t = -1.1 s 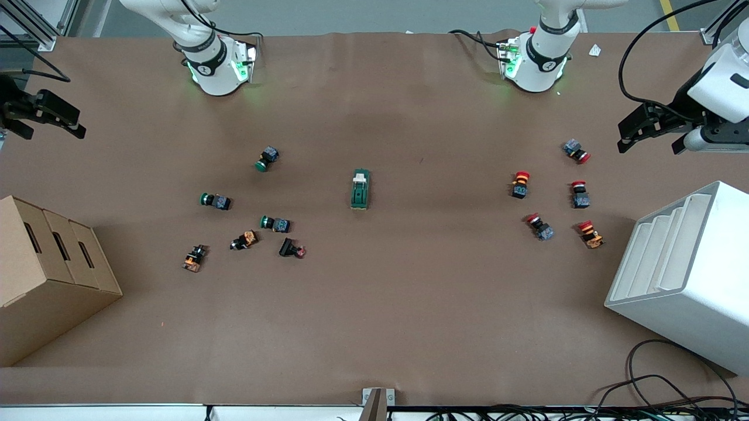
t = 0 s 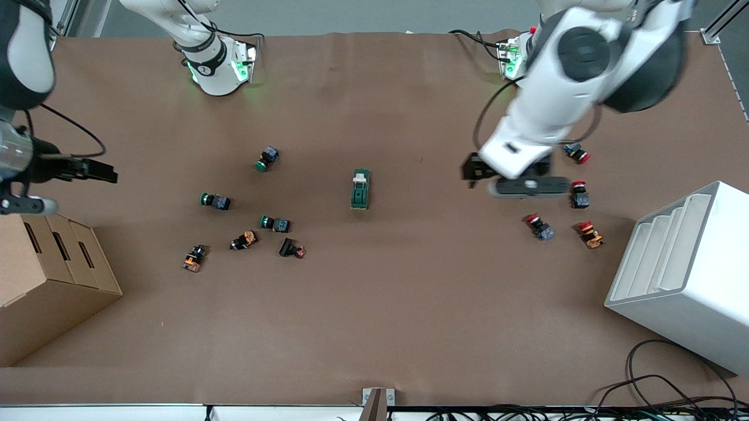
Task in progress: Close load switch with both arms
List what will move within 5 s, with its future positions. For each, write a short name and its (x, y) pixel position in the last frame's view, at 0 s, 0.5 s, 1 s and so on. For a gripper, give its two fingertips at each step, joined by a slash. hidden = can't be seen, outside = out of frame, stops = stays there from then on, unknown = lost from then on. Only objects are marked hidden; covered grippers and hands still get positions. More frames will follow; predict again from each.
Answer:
white load switch lever: (359, 179) (359, 179) (359, 179) (359, 179) (359, 179) (359, 179) (359, 179) (359, 182) (358, 196) (358, 202) (358, 203)
robot's left gripper: (470, 185)/(512, 184) (388, 168)/(423, 164) (355, 163)/(386, 157) (345, 159)/(373, 156) (347, 165)/(375, 165) (348, 162)/(376, 163) (347, 165)/(375, 167) stops
robot's right gripper: (75, 177)/(116, 179) (180, 180)/(210, 197) (282, 189)/(304, 210) (325, 191)/(345, 210) (345, 186)/(365, 203) (353, 178)/(373, 194) (356, 179)/(375, 196) (356, 179)/(375, 198) (358, 192)/(376, 213) (363, 199)/(380, 220) (356, 213)/(373, 233)

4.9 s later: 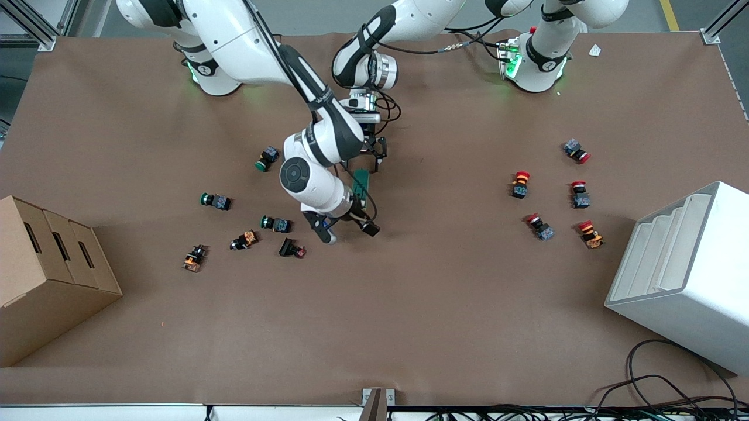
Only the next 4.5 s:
robot's left gripper: (348, 171)/(375, 172) (347, 172)/(375, 172) (341, 167)/(370, 167) (333, 155)/(365, 149) (356, 160)/(392, 149) (434, 186)/(474, 169) (533, 208)/(579, 190) (591, 188)/(641, 179) (638, 141)/(687, 138) (626, 127)/(675, 126)
robot's right gripper: (359, 209)/(377, 230) (296, 243)/(318, 262) (165, 246)/(198, 254) (89, 220)/(129, 221) (48, 201)/(92, 202) (44, 198)/(88, 199) (37, 190)/(82, 191) (42, 178)/(87, 178) (37, 160)/(82, 161) (27, 140)/(74, 141)

